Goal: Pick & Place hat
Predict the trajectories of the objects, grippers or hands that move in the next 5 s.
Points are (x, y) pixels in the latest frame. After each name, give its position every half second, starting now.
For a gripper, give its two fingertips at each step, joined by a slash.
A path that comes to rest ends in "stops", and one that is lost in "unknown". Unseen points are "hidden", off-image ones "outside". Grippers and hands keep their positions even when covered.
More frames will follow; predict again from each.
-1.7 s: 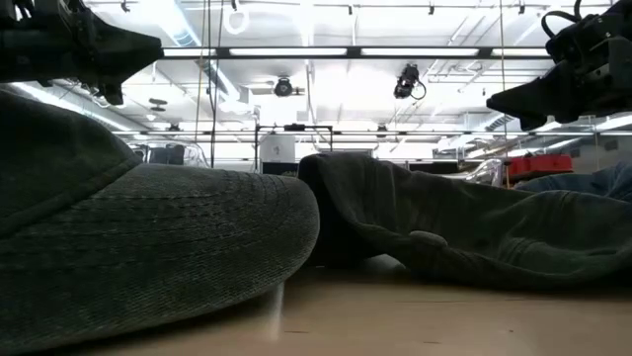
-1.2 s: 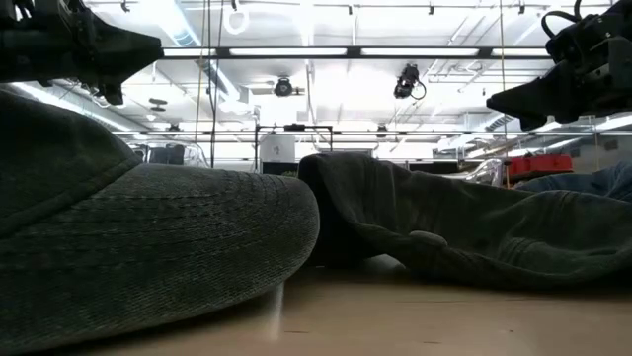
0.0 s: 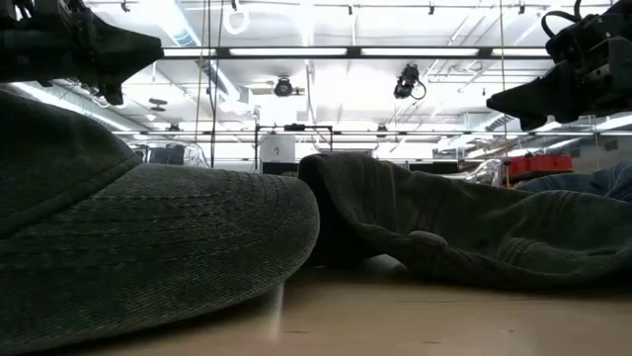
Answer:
robot's left gripper: (161, 50)/(157, 42) (161, 50)/(157, 42) (161, 50)/(157, 42) (156, 46)/(150, 37) (140, 3)/outside (192, 37)/(177, 24) (213, 117)/(197, 110) (253, 108)/(236, 99) (256, 175)/(243, 173) (263, 154)/(249, 151) (239, 182)/(222, 181)

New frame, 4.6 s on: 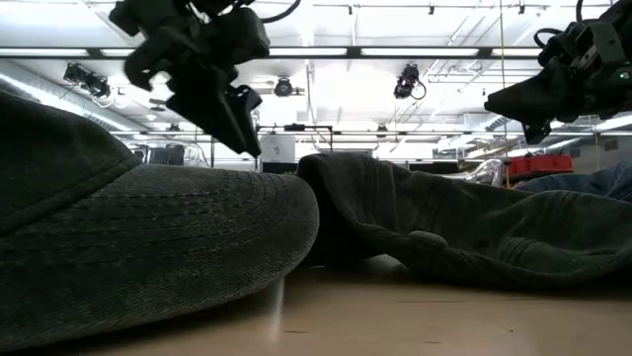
navy blue baseball cap: hidden hidden hidden (232, 67) (192, 105) (152, 143) (142, 170) (148, 181) stops
robot's left gripper: (257, 153)/(242, 149) (240, 182)/(224, 181) (243, 164)/(243, 164) (237, 41)/(237, 41) (190, 107)/(190, 107) (145, 160)/(145, 160) (153, 159)/(150, 159) (175, 146)/(172, 146) (209, 99)/(209, 97) (209, 100)/(210, 98) (218, 96)/(220, 95)
robot's right gripper: (487, 101)/(484, 106) (487, 101)/(484, 106) (487, 101)/(484, 106) (487, 101)/(484, 107) (487, 100)/(484, 107) (486, 102)/(484, 108) (486, 102)/(483, 108) (488, 55)/(480, 73) (453, 15)/(446, 36) (519, 81)/(532, 98) (586, 162)/(598, 163)

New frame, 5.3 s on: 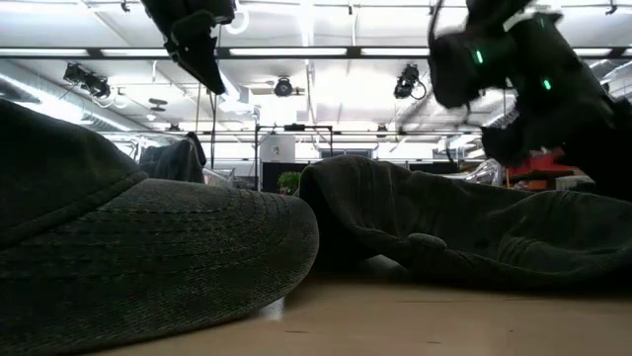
blue denim baseball cap: hidden hidden hidden hidden (315, 104) (314, 104) (313, 105) (312, 104) (310, 103) (298, 100) (247, 90)
robot's left gripper: (223, 93)/(225, 92) (227, 90)/(231, 88) (230, 88)/(233, 86) (229, 84)/(232, 83) (213, 60)/(213, 60) (274, 61)/(276, 59) (291, 42)/(292, 38) (298, 29)/(299, 24) (303, 56)/(305, 55) (295, 66)/(295, 66) (266, 54)/(267, 54)
robot's right gripper: outside outside (532, 114)/(532, 115) (354, 56)/(355, 56) (318, 98)/(318, 98) (335, 114)/(335, 114) (315, 98)/(315, 98) (323, 105)/(323, 105) (315, 98)/(315, 98) (315, 98)/(315, 98) (328, 109)/(330, 106)

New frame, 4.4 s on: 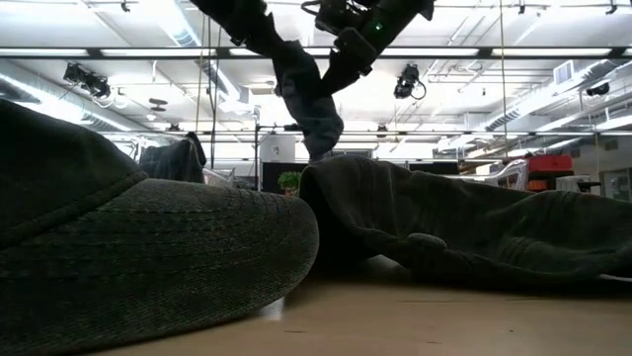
olive green baseball cap: (469, 223) (469, 223) (469, 223) (469, 223) (469, 223) (469, 223) (469, 223) (469, 223) (467, 223) (461, 223) (455, 223)
blue denim baseball cap: (308, 102) (257, 92) (206, 83) (186, 101) (186, 136) (168, 142) (160, 146) stops
robot's left gripper: (297, 62)/(298, 62) (280, 65)/(280, 65) (211, 13)/(212, 12) (183, 76)/(183, 75) (164, 98)/(166, 97) (153, 106)/(161, 99) (173, 32)/(174, 14) (204, 61)/(207, 49) (208, 68)/(209, 58) stops
robot's right gripper: (314, 97)/(314, 97) (323, 105)/(324, 103) (333, 106)/(334, 103) (334, 107)/(334, 103) (334, 107)/(334, 103) (333, 106)/(333, 103) (334, 107)/(334, 103) (364, 100)/(359, 104) (394, 100)/(387, 114) (428, 157)/(410, 170) (397, 152)/(377, 159)

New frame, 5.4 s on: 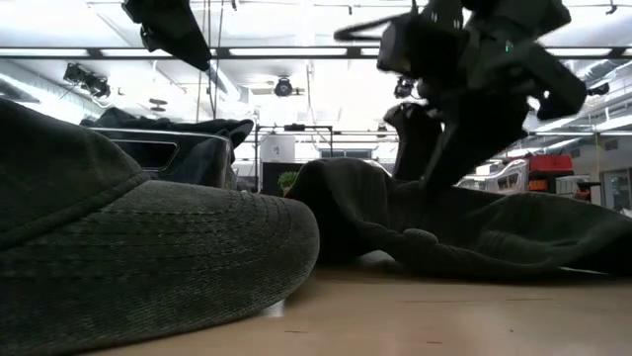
olive green baseball cap: (454, 222) (449, 216) (377, 81) (384, 113) (391, 144) (397, 170) (398, 176) stops
robot's left gripper: (209, 67)/(210, 57) (209, 67)/(210, 56) (209, 67)/(210, 56) (209, 67)/(210, 56) (208, 67)/(210, 56) (208, 67)/(210, 57) (208, 67)/(210, 57) (207, 66)/(205, 55) (190, 13)/outside (145, 127)/(92, 111) (104, 164)/(36, 141)
robot's right gripper: (422, 196)/(393, 192) (406, 200)/(403, 200) (378, 85)/(378, 86) (411, 70)/(411, 70) (400, 141)/(400, 141) (409, 168)/(410, 168) (405, 166)/(411, 170) (393, 126)/(403, 135) (377, 54)/(382, 69) (384, 65)/(389, 79) (391, 75)/(396, 87)

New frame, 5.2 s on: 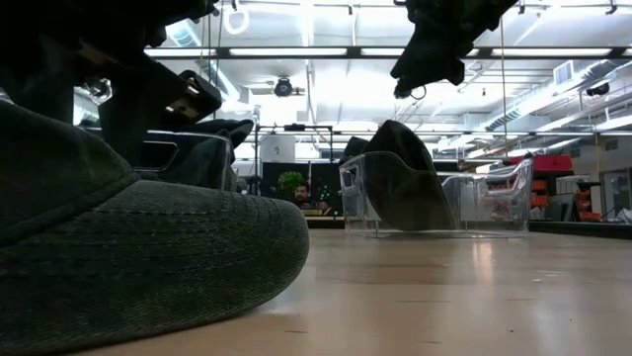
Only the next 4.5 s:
dark green baseball cap: (99, 235) (99, 239) (216, 76) (304, 61) (314, 95) (340, 91) (344, 85) (343, 88) (341, 91) (363, 90)
robot's left gripper: (120, 165)/(57, 146) (107, 196)/(83, 192) (255, 57)/(254, 56) (290, 71)/(290, 71) (303, 79)/(304, 79) (313, 71)/(313, 70) (315, 68)/(315, 68) (316, 67)/(316, 66) (312, 70)/(313, 68) (306, 55)/(310, 48)
robot's right gripper: (393, 76)/(398, 89) (394, 78)/(399, 90) (394, 77)/(398, 90) (387, 73)/(393, 85) (353, 17)/(354, 29) (343, 85)/(349, 79) (343, 81)/(347, 72) (348, 86)/(349, 81) (349, 86)/(349, 86) (365, 75)/(365, 75)

